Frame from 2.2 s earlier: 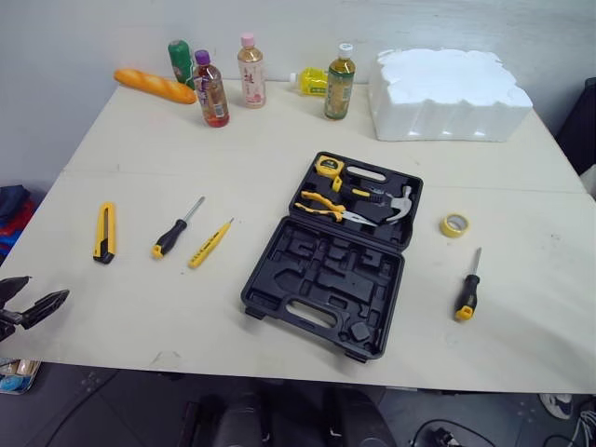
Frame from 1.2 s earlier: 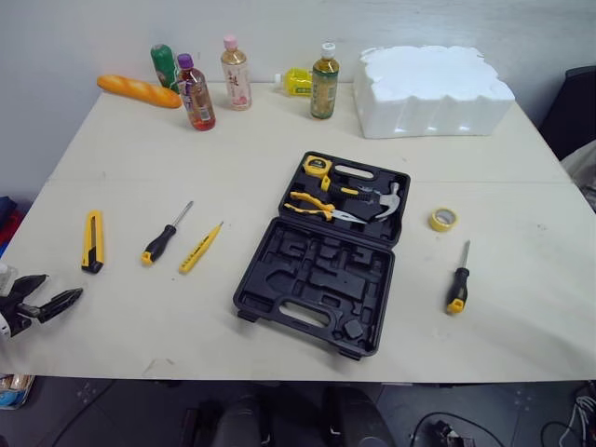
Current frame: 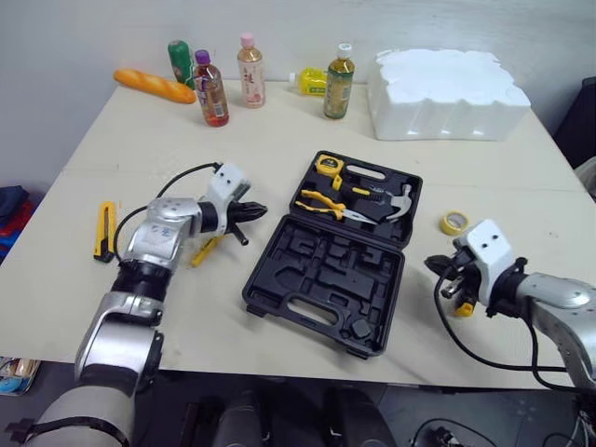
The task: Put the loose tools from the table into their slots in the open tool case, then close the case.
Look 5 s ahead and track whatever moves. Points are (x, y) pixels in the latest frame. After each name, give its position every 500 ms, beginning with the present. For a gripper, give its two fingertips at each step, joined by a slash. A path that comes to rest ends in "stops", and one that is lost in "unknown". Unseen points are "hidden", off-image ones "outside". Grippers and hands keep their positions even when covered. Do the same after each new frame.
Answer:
black plastic tool case: (336, 254) (337, 255) (337, 266) (338, 282) (341, 284) (342, 284) (341, 284) (345, 286) stops
black and yellow Phillips screwdriver: hidden (175, 231) (174, 231) (171, 232) (171, 232) (173, 231) (172, 232) (178, 228) (214, 229) (271, 247) (315, 272)
left gripper: (265, 207)/(267, 210) (284, 213)/(286, 218) (281, 228)/(282, 233) (267, 257)/(268, 263) (165, 274)/(178, 287) (81, 268)/(106, 284) (111, 245)/(140, 261) (158, 232)/(176, 244) (199, 228)/(208, 243) (254, 243)/(257, 260) (299, 269)/(297, 281)
right gripper: (425, 263)/(427, 259) (404, 259)/(406, 253) (401, 257)/(404, 253) (405, 264)/(408, 260) (498, 290)/(522, 272) outside (526, 319)/(548, 276) (521, 334)/(537, 281) (513, 354)/(524, 288) (492, 345)/(504, 281) (465, 315)/(483, 265)

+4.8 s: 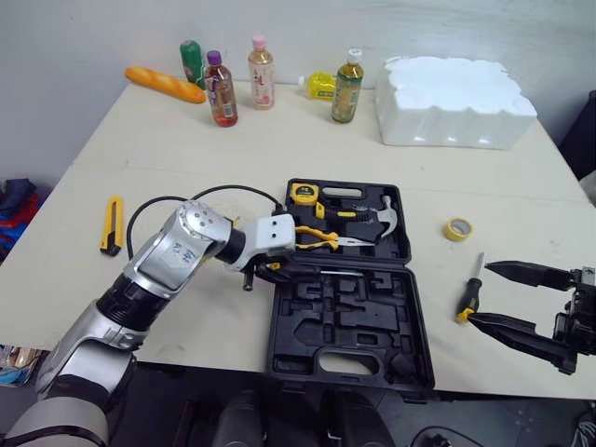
black and yellow Phillips screwdriver: (308, 270) (324, 274) (332, 273) (326, 275) (324, 276) (328, 280) (326, 280) (323, 279) (320, 278) stops
yellow utility knife: (113, 225) (113, 225) (116, 224) (116, 225) (114, 228) (124, 231) (120, 233) (113, 234) (108, 235) hidden hidden
left gripper: (292, 268)/(292, 280) (309, 270)/(306, 282) (318, 269)/(315, 281) (331, 271)/(329, 277) (332, 271)/(330, 276) (336, 276)/(333, 280) (236, 279)/(245, 283) (111, 281)/(135, 286) (29, 280)/(62, 288) (121, 265)/(137, 290) (212, 250)/(212, 292)
right gripper: (468, 317)/(484, 265) (461, 313)/(481, 265) (455, 314)/(477, 266) (460, 316)/(481, 269) (463, 318)/(484, 270) (464, 322)/(485, 277) outside outside outside outside outside

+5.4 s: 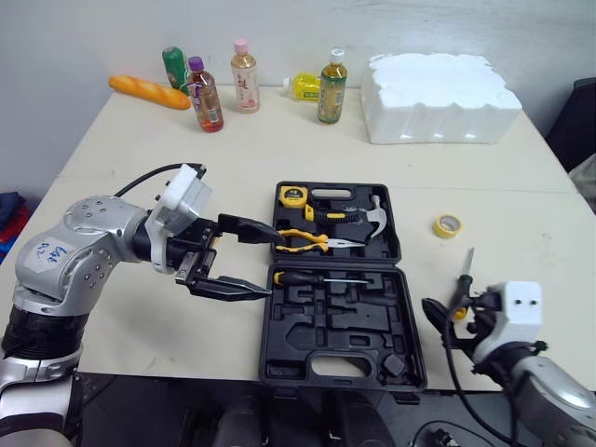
black plastic tool case: (339, 288) (338, 288) (338, 288) (340, 288) (342, 286) (340, 285) (338, 277) stops
black and yellow flathead screwdriver: (463, 288) (465, 287) (475, 280) (405, 258) (366, 281) (363, 292) (358, 286) stops
left gripper: (285, 238)/(272, 293) (291, 230)/(282, 287) (292, 226)/(286, 283) (254, 249)/(249, 302) (242, 257)/(239, 309) (249, 261)/(244, 313) (253, 262)/(247, 314) (260, 258)/(254, 311) (261, 254)/(258, 304) (174, 256)/(191, 286) (55, 284)/(90, 292)
right gripper: (423, 300)/(461, 290) (449, 295)/(469, 289) (467, 295)/(482, 290) (417, 279)/(426, 261) (383, 295)/(386, 274) (379, 302)/(381, 281) (371, 295)/(372, 275) (349, 279)/(354, 258) (347, 285)/(351, 275) (436, 264)/(456, 248) (529, 255)/(565, 235)

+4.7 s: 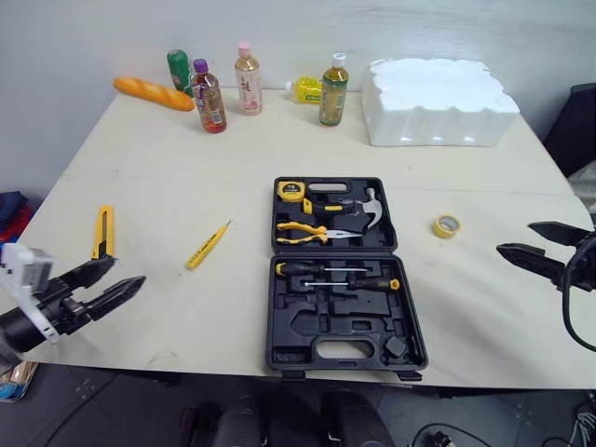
yellow voltage tester pen: (208, 247) (208, 247) (207, 247) (214, 244) (221, 240) (260, 264) (299, 287) (315, 296) stops
yellow utility knife: (103, 235) (104, 235) (102, 236) (112, 230) stops
left gripper: (116, 258)/(145, 277) (14, 301)/(54, 303) (160, 250)/(190, 264) (193, 246)/(214, 259) (205, 246)/(210, 255) (244, 265)/(247, 276) (283, 284)/(283, 296) (298, 291)/(297, 304) stops
right gripper: (496, 248)/(528, 225) (551, 260)/(590, 241) (410, 278)/(420, 230) (370, 295)/(381, 243) (373, 302)/(389, 251) (385, 318)/(403, 269) (396, 334)/(416, 287) (402, 341)/(423, 295) (403, 341)/(425, 296) stops

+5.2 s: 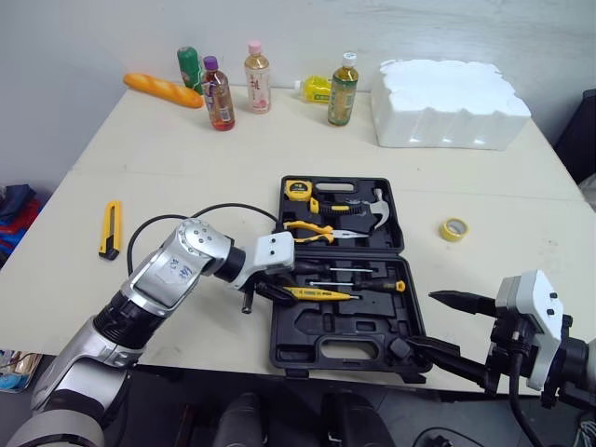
yellow utility knife: (111, 230) (110, 230) (112, 230) (111, 233) (112, 235) (115, 235) (111, 234) (125, 229) (209, 250) (329, 297) (349, 321)
left gripper: (296, 289)/(296, 301) (300, 270)/(288, 310) (313, 288)/(310, 294) (267, 266)/(272, 285) (183, 257)/(200, 281) (96, 271)/(132, 275) (82, 251)/(123, 248) (108, 240)/(135, 239) (195, 253)/(206, 263) (309, 289)/(310, 311) (335, 308)/(334, 332)
right gripper: (407, 340)/(428, 294) (407, 341)/(428, 295) (407, 342)/(428, 296) (436, 323)/(460, 282) (490, 302)/(520, 269) (525, 282)/(554, 255) (466, 287)/(474, 240) (444, 294)/(447, 238) (442, 322)/(447, 265) (448, 360)/(458, 308) (449, 362)/(466, 313)

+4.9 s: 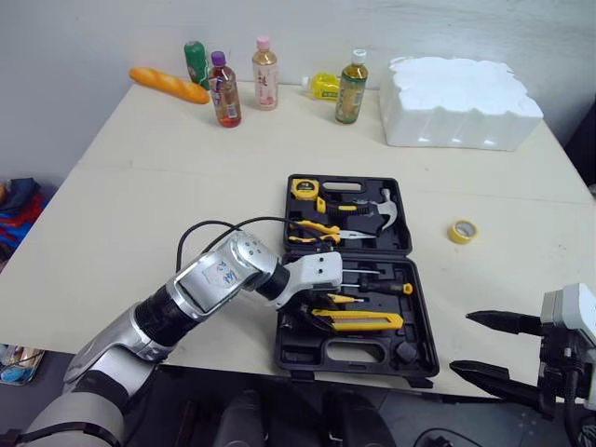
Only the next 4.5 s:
black plastic tool case: (352, 279) (354, 279) (352, 280) (348, 279) (346, 278) (343, 276) stops
black and yellow Phillips screwdriver: (327, 270) (329, 270) (328, 271) (324, 270) (321, 269) (317, 268) stops
black and yellow flathead screwdriver: (372, 288) (374, 288) (372, 288) (367, 287) (366, 285) (363, 283) stops
yellow voltage tester pen: (322, 299) (324, 299) (323, 299) (319, 298) (318, 297) (315, 297) stops
yellow tape roll: (463, 232) (464, 233) (462, 233) (456, 231) (454, 228) (451, 224) (447, 222) (437, 245) (422, 284) (407, 323)
left gripper: (333, 310)/(333, 330) (355, 302)/(347, 328) (350, 314)/(343, 326) (279, 273)/(280, 291) (219, 220)/(229, 251) (263, 194)/(272, 238) (305, 185)/(313, 235) (310, 204)/(313, 257) (312, 238)/(307, 293) (314, 271)/(301, 330)
right gripper: (449, 364)/(466, 316) (445, 355)/(462, 305) (437, 345)/(456, 298) (499, 315)/(531, 280) (539, 267)/(578, 240) (481, 246)/(504, 214) (435, 247)/(447, 209) (422, 270)/(433, 234) (410, 308)/(420, 279) (398, 345)/(407, 323)

